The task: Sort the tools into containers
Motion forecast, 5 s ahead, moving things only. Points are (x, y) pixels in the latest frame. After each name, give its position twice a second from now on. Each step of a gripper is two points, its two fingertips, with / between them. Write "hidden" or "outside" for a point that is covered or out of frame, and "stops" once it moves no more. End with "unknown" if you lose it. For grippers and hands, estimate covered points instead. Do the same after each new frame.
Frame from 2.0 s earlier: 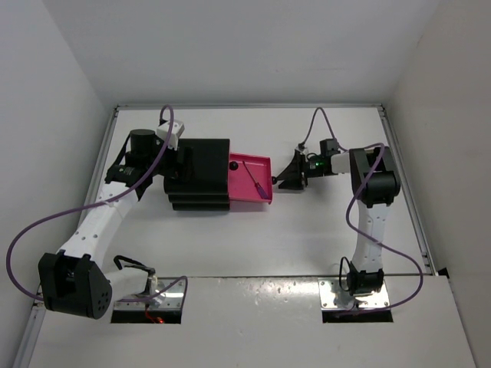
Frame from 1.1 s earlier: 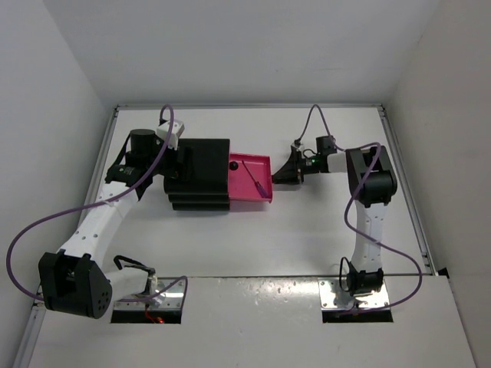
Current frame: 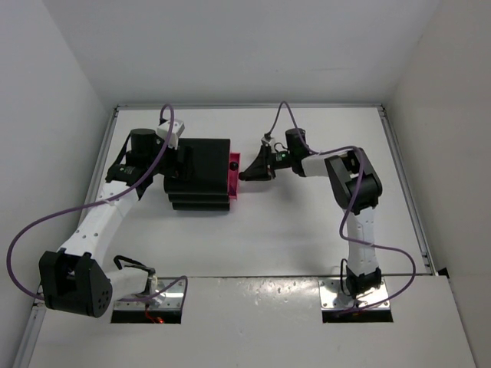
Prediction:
pink top drawer with black knob: (202, 166) (202, 166) (202, 166) (202, 166) (202, 166) (204, 166) (214, 166) (224, 167) (225, 167) (230, 167) (233, 168)
robot's right gripper: (244, 176)/(245, 178) (235, 175)/(236, 178) (251, 162)/(253, 168) (244, 162)/(245, 168) (235, 164)/(237, 171) (231, 167)/(232, 168) (250, 166)/(251, 168) (254, 168)/(254, 171) (256, 168)/(257, 174) (263, 166)/(266, 176) (279, 160)/(281, 167)

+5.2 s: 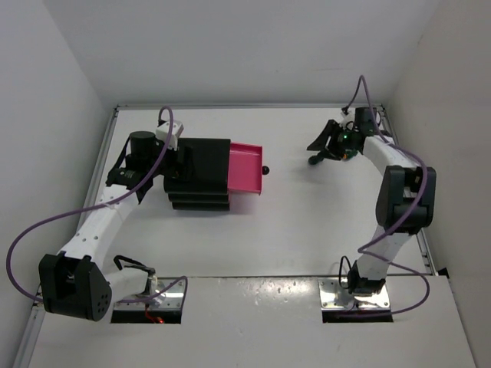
stubby green screwdriver with orange cap: (351, 154) (351, 154) (351, 154) (351, 154) (351, 154) (349, 154) (296, 126) (249, 151) (246, 158) (259, 169) (261, 170)
robot's right gripper: (308, 149)/(316, 154) (336, 148)/(351, 158) (341, 139)/(359, 155) (343, 142)/(358, 158) (343, 154)/(354, 164) (343, 155)/(348, 160) (295, 138)/(300, 137) (253, 163)/(257, 159) (251, 169)/(256, 165) (245, 164)/(253, 155) (284, 135)/(302, 133)

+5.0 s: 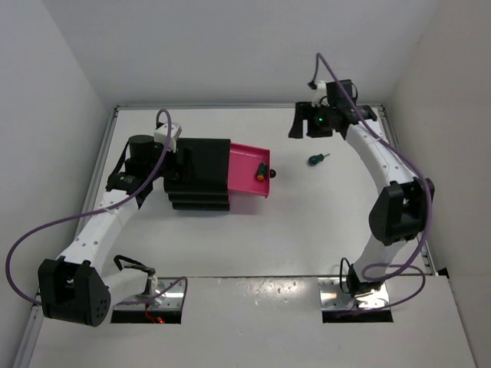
stubby green screwdriver: (317, 159) (317, 159) (317, 155) (317, 149) (311, 144) (258, 146) (244, 169) (257, 183) stops
robot's right gripper: (290, 135)/(307, 134) (302, 159)/(319, 168) (307, 155)/(322, 165) (313, 159)/(315, 161) (310, 136)/(316, 137) (253, 159)/(257, 156) (242, 176)/(248, 171) (256, 144)/(265, 139) (280, 176)/(281, 182) (279, 177)/(279, 185) (276, 170)/(276, 177)

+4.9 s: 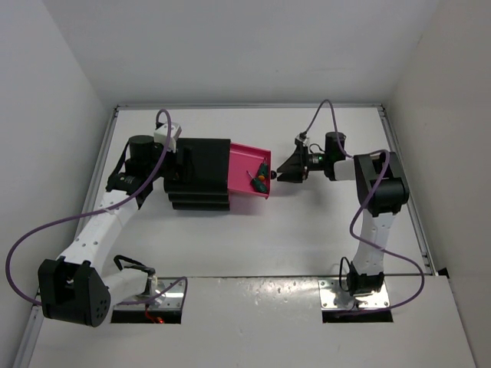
pink top drawer with black knob: (242, 170) (242, 170) (236, 168) (222, 166) (208, 166) (203, 166) (209, 167) (212, 168) (208, 167) stops
stubby green screwdriver with orange cap: (262, 170) (262, 170) (257, 165) (249, 165) hidden hidden (236, 167) (236, 167) hidden hidden hidden
stubby green screwdriver: (257, 183) (257, 183) (252, 179) (244, 179) hidden hidden (229, 182) (229, 182) hidden hidden hidden
robot's right gripper: (277, 172)/(277, 179) (271, 176)/(271, 181) (270, 173)/(270, 176) (251, 173)/(252, 175) (235, 170)/(236, 172) (232, 169)/(233, 173) (233, 169)/(237, 175) (243, 174)/(250, 177) (226, 173)/(233, 176) stops

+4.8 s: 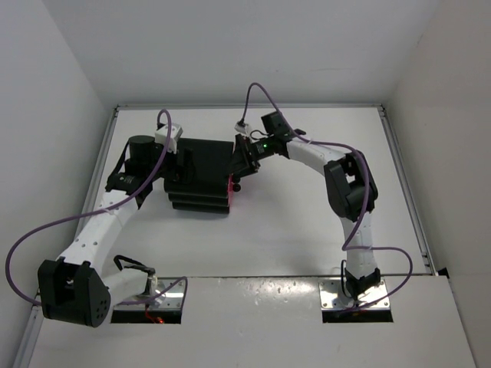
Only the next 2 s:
robot's left gripper: (170, 160)/(195, 169) (170, 160)/(195, 169) (169, 162)/(194, 171) (163, 162)/(189, 170) (142, 157)/(171, 164)
robot's right gripper: (226, 174)/(233, 178) (237, 168)/(243, 172) (271, 158)/(282, 161) (304, 173)/(323, 169) (323, 185)/(346, 181)

